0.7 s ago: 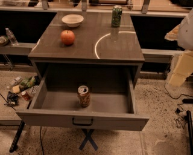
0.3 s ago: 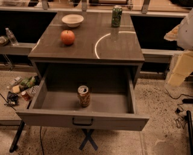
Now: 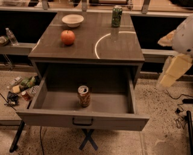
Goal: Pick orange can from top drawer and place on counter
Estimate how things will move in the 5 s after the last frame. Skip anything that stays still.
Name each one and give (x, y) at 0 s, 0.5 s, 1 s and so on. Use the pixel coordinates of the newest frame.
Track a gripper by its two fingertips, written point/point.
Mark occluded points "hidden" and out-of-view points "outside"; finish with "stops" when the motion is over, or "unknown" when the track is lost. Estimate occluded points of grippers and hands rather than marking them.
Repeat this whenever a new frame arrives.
orange can: (84, 96) (84, 96) (84, 96) (84, 96) (84, 96) (84, 96) (84, 96) (84, 96) (83, 97) (83, 96) (92, 82)
robot gripper: (159, 88)/(158, 43) (127, 87)/(135, 52) (113, 88)/(125, 56) (107, 89)/(121, 59) (97, 94)/(112, 67) (88, 99)/(102, 75) (82, 100)/(95, 78) (76, 101)/(89, 81) (74, 100)/(83, 85) (76, 97)/(81, 87) (86, 81)/(90, 72)

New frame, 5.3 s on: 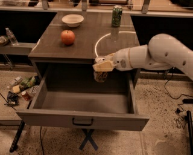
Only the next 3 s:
orange can: (100, 69) (105, 55) (109, 39) (106, 38) (103, 39) stops
robot gripper: (94, 67)/(99, 58) (99, 51)/(105, 43) (104, 35)/(109, 27) (100, 34)/(105, 27) (97, 35)/(102, 28) (96, 37)/(102, 29) (97, 41)/(104, 29)

